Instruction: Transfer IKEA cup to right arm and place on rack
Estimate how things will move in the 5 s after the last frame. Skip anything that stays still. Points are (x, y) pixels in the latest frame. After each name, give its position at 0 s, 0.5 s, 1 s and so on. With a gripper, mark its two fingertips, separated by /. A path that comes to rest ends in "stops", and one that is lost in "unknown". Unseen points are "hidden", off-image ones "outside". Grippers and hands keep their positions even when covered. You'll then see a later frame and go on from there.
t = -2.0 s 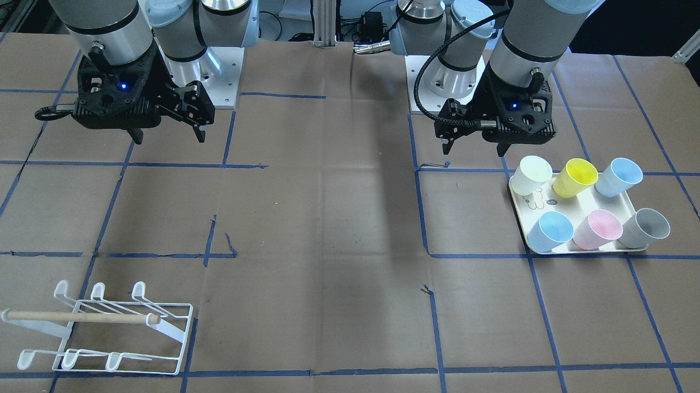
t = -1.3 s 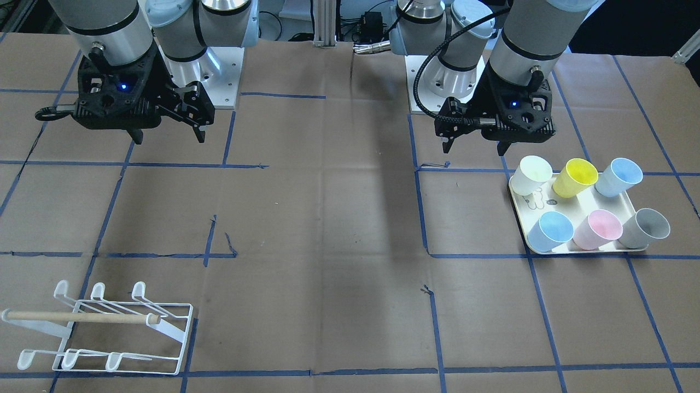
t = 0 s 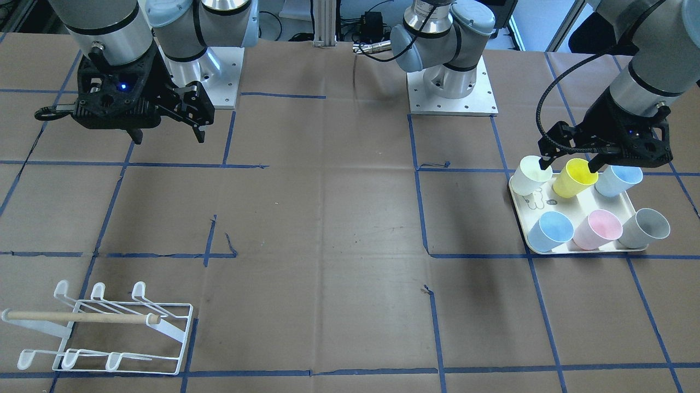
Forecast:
light blue cup: (550, 231) (550, 231) (550, 231) (550, 231) (550, 231) (550, 231) (555, 227) (578, 206) (579, 216) (564, 236) (526, 260)
robot's left gripper: (587, 169)/(542, 167) (587, 191)/(545, 189) (574, 222)/(535, 220) (559, 229)/(523, 229) (555, 229)/(522, 229) (543, 229)/(534, 229) (543, 225)/(542, 225) (568, 197)/(567, 197) (580, 193)/(579, 193) (560, 227)/(559, 226) (526, 252)/(525, 251)
robot's right gripper: (200, 139)/(144, 140) (200, 139)/(144, 140) (200, 139)/(144, 141) (201, 139)/(144, 141) (201, 139)/(145, 141) (201, 140)/(145, 141) (201, 140)/(145, 142) (214, 156)/(160, 159) (237, 184)/(190, 184) (258, 191)/(228, 195) (264, 178)/(254, 189)

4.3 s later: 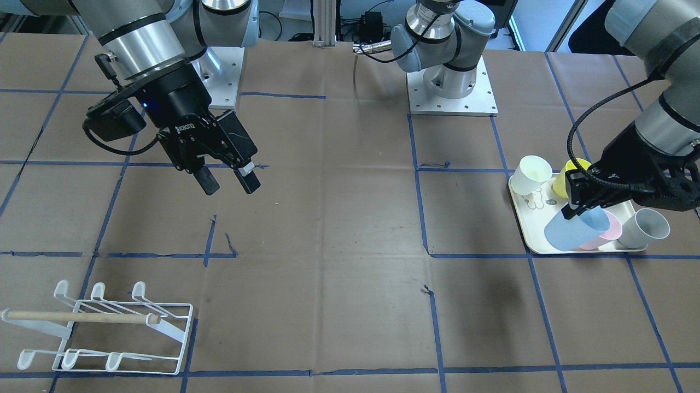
light blue cup: (576, 228) (539, 252) (501, 276) (447, 254) (392, 230) (358, 216) (355, 214) stops
robot's left gripper: (567, 214)/(566, 214) (541, 246)/(540, 246) (491, 248)/(489, 247) (428, 215)/(427, 214) (385, 201)/(384, 200) (355, 190)/(354, 189) stops
robot's right gripper: (252, 190)/(215, 191) (263, 184)/(246, 194) (275, 178)/(275, 188) (281, 192)/(282, 200) (281, 200)/(282, 206) (292, 200)/(294, 204) (311, 205)/(316, 205) (327, 213)/(330, 211) (338, 220)/(339, 216) (345, 227)/(345, 222) (348, 227)/(347, 223)

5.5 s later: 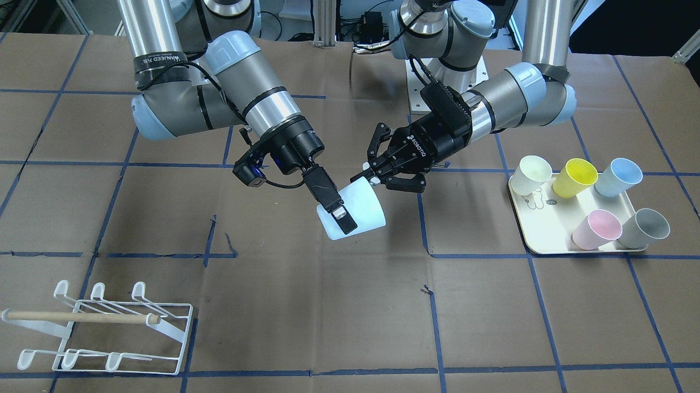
light blue cup: (352, 210) (352, 209) (350, 210) (346, 213) (295, 237) (223, 269) (150, 300) (112, 327) (76, 354) (91, 356) (110, 357)
robot's left gripper: (352, 186)/(352, 185) (357, 191)/(349, 180) (378, 205)/(349, 163) (439, 224)/(399, 184) (506, 257)/(457, 227) (536, 276)/(482, 260) (519, 241)/(464, 235) (506, 170)/(455, 167) (506, 151)/(455, 148) (520, 143)/(474, 141) (552, 144)/(510, 142)
robot's right gripper: (352, 229)/(351, 225) (352, 229)/(351, 225) (352, 229)/(351, 225) (349, 233)/(348, 229) (297, 258)/(295, 257) (241, 282)/(222, 289) (167, 314)/(129, 322) (111, 357)/(67, 361) (89, 375)/(44, 378) (101, 379)/(58, 381) (113, 375)/(72, 376)

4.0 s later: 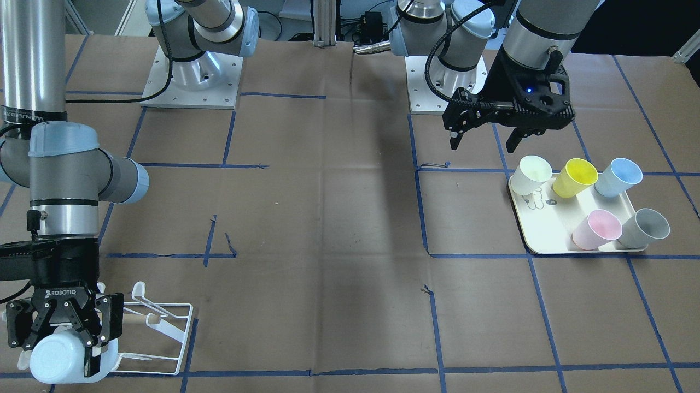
light blue cup: (73, 356) (93, 356) (112, 357) (122, 361) (127, 366) stops
white cup: (532, 176) (532, 176) (532, 176) (532, 176) (532, 176) (532, 176) (532, 176) (532, 176) (545, 174) (563, 171) (581, 168)
robot's left gripper: (506, 150)/(455, 147) (523, 143)/(477, 141) (553, 145)/(512, 142) (567, 149)/(528, 146) (562, 147)/(524, 146) (547, 157)/(511, 158) (538, 170)/(503, 170) (535, 173)/(502, 173) (522, 174)/(512, 174) (530, 175)/(529, 175) (564, 164)/(563, 164)
robot's right gripper: (90, 376)/(45, 378) (102, 379)/(60, 382) (113, 375)/(72, 376) (126, 367)/(70, 369) (124, 367)/(65, 370) (137, 352)/(71, 360) (178, 301)/(112, 315) (200, 238)/(168, 252) (260, 193)/(248, 212) (264, 196)/(264, 213) (261, 199)/(263, 215)

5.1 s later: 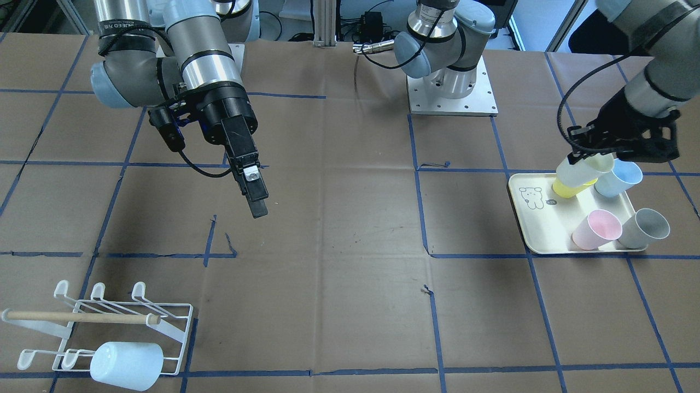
white cup: (583, 168) (590, 207) (596, 246) (572, 267) (502, 259) (436, 251) (413, 233) (390, 216) (372, 202) stops
robot's left gripper: (570, 162)/(569, 162) (614, 176)/(612, 176) (605, 225)/(604, 224) (566, 258)/(565, 257) (478, 257)/(477, 256) (427, 226)/(426, 225) (391, 194)/(390, 193) (371, 184)/(370, 183) stops
robot's right gripper: (260, 200)/(261, 215) (254, 201)/(256, 216) (252, 203)/(254, 218) (251, 204)/(254, 218) (251, 204)/(254, 218) (256, 203)/(257, 217) (280, 211)/(278, 219) (297, 215)/(298, 217) (315, 208)/(317, 210) (328, 203)/(331, 203) (339, 203)/(339, 200)

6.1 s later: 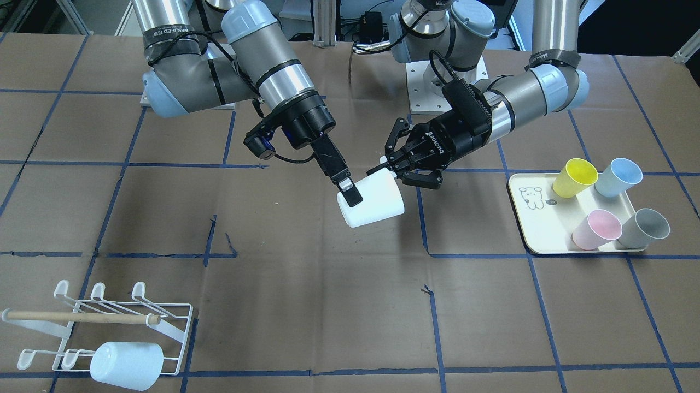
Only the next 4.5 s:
white cup: (372, 199) (371, 198) (371, 198) (372, 198) (374, 196) (372, 197) (363, 205) (346, 216) (233, 253) (120, 291)
robot's left gripper: (368, 179)/(368, 178) (368, 179)/(367, 177) (368, 178)/(367, 177) (369, 178)/(368, 176) (374, 184)/(365, 171) (387, 195)/(363, 153) (399, 200)/(371, 154) (464, 222)/(426, 180) (525, 259)/(476, 228) (551, 295)/(494, 272)
robot's right gripper: (356, 203)/(353, 200) (362, 207)/(359, 203) (364, 210)/(361, 205) (366, 212)/(363, 208) (368, 210)/(366, 207) (370, 209)/(367, 206) (371, 210)/(367, 206) (341, 232)/(340, 229) (248, 273)/(236, 276) (135, 304)/(103, 308)

